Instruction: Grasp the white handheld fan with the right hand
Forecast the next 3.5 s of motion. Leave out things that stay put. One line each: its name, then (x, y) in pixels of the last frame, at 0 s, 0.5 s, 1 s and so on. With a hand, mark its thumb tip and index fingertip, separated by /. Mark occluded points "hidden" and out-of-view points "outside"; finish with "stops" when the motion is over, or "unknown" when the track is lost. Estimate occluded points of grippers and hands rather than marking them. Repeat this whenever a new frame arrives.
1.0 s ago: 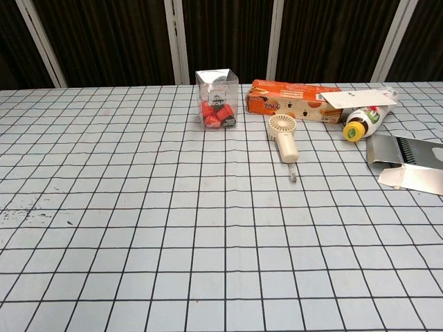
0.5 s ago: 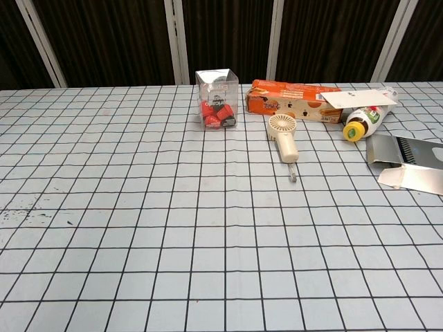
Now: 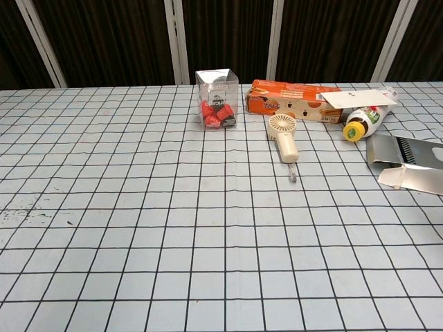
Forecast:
five-fingered robot hand: outside (344, 131)/(319, 102) (324, 151)/(303, 124) (313, 152)/(294, 127) (305, 152)/(288, 127) (302, 153)/(285, 129) (302, 158)/(286, 132) (302, 164)/(286, 135)

